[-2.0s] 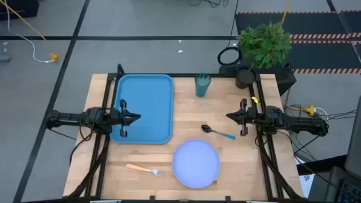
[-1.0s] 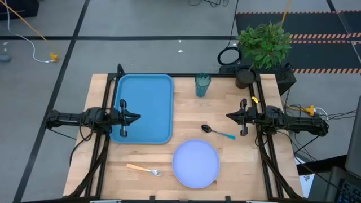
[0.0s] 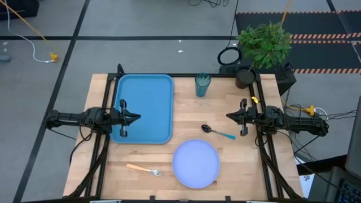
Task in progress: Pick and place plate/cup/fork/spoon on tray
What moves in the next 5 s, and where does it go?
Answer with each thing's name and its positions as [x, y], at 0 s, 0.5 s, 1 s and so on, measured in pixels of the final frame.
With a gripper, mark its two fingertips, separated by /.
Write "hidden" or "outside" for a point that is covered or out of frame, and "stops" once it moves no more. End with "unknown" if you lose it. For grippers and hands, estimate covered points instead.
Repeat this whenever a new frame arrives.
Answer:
robot's left gripper: [141, 116]/[141, 118] [141, 116]/[141, 118] [141, 116]/[141, 117] [139, 114]/[139, 115] [137, 107]/[137, 107] [169, 90]/[169, 90] [197, 83]/[197, 87] [202, 83]/[201, 90] [203, 85]/[200, 92] [200, 84]/[197, 89] [198, 87]/[197, 88]

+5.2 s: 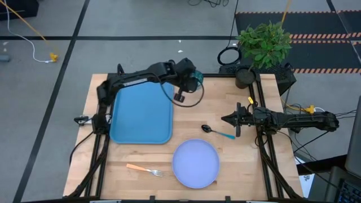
teal translucent cup: [195, 81] [172, 79] [162, 78] stops
robot's left gripper: [193, 87]/[193, 88] [165, 83]/[165, 83] [163, 81]/[163, 81] [163, 81]/[163, 81] [162, 80]/[162, 81] [164, 79]/[164, 80] [164, 73]/[165, 78] [162, 69]/[164, 76] [167, 103]/[166, 110] [167, 137]/[165, 145] [170, 152]/[167, 160]
robot's right gripper: [221, 119]/[221, 119] [221, 119]/[221, 119] [221, 119]/[221, 119] [221, 119]/[221, 119] [221, 119]/[221, 119] [221, 119]/[221, 119] [221, 119]/[221, 119] [221, 119]/[221, 119] [223, 139]/[222, 138] [218, 169]/[217, 165] [210, 183]/[207, 176]

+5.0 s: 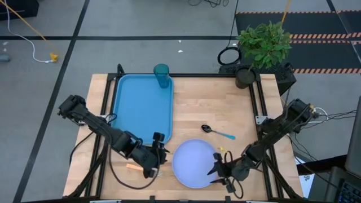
lavender plate: [196, 164] [196, 164] [196, 164] [197, 160] [202, 156] [198, 155] [191, 145] [183, 126] [170, 114] [156, 105] [145, 103]
robot's left gripper: [170, 152]/[167, 160] [168, 154]/[167, 161] [172, 152]/[170, 159] [174, 148]/[173, 155] [175, 148]/[173, 156] [170, 142]/[169, 150] [161, 131]/[161, 139] [155, 123]/[155, 132] [152, 114]/[153, 123] [143, 100]/[145, 109] [144, 101]/[146, 109]
robot's right gripper: [210, 183]/[207, 176] [213, 189]/[210, 182] [211, 183]/[210, 178] [212, 180]/[211, 178] [211, 179]/[211, 179] [208, 179]/[208, 179] [200, 166]/[200, 166] [190, 147]/[190, 147] [180, 130]/[180, 130] [159, 127]/[159, 127] [146, 123]/[146, 123]

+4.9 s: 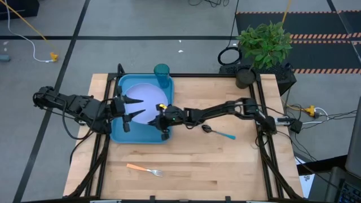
robot's left gripper: [144, 101]/[146, 109] [144, 101]/[146, 109] [144, 101]/[146, 109] [144, 101]/[146, 109] [144, 101]/[146, 109] [149, 106]/[150, 115] [161, 126]/[161, 134] [152, 160]/[151, 168] [152, 168]/[151, 175] [151, 167]/[150, 174] [149, 170]/[149, 171]
robot's right gripper: [147, 123]/[147, 123] [146, 120]/[146, 120] [145, 118]/[145, 118] [145, 116]/[145, 115] [144, 117]/[144, 114] [163, 131]/[162, 126] [189, 141]/[189, 136] [197, 144]/[198, 139] stops

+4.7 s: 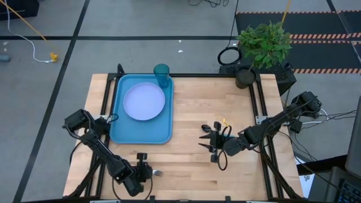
fork with orange handle: [144, 170] [144, 167] [144, 166] [144, 166] [145, 166] [145, 166] [146, 164] [149, 160] [159, 153] [161, 146] [162, 143]
robot's left gripper: [150, 169]/[150, 173] [149, 170]/[149, 170] [148, 168]/[148, 168] [150, 167]/[150, 167] [150, 168]/[150, 169] [149, 165]/[149, 171] [147, 167]/[147, 170] [151, 163]/[151, 163] [162, 153]/[162, 154] [165, 146]/[165, 146] [167, 142]/[166, 142]
robot's right gripper: [199, 143]/[199, 137] [199, 143]/[199, 137] [199, 143]/[199, 137] [199, 143]/[199, 138] [199, 143]/[199, 138] [199, 143]/[199, 138] [198, 143]/[199, 138] [197, 144]/[197, 139] [188, 154]/[188, 147] [179, 154]/[179, 147] [178, 147]/[177, 146]

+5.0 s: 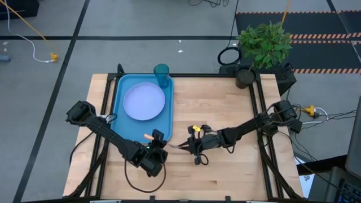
fork with orange handle: [162, 143] [162, 142] [163, 141] [163, 138] [163, 136] [164, 136] [162, 136] [154, 135] hidden hidden hidden
robot's left gripper: [167, 142]/[166, 142] [166, 148]/[165, 154] [167, 136]/[166, 144] [170, 133]/[170, 139] [169, 133]/[169, 140] [170, 134]/[170, 137] [169, 135]/[169, 136] [158, 134]/[158, 135] [156, 129]/[156, 129] [156, 127]/[156, 128] [156, 125]/[156, 126]
robot's right gripper: [178, 147]/[177, 146] [179, 149]/[179, 149] [179, 145]/[179, 145] [178, 138]/[178, 138] [178, 135]/[178, 135] [179, 135]/[179, 135] [178, 137]/[178, 137] [180, 146]/[179, 142] [180, 148]/[179, 143] [179, 147]/[179, 142] [179, 145]/[178, 140]

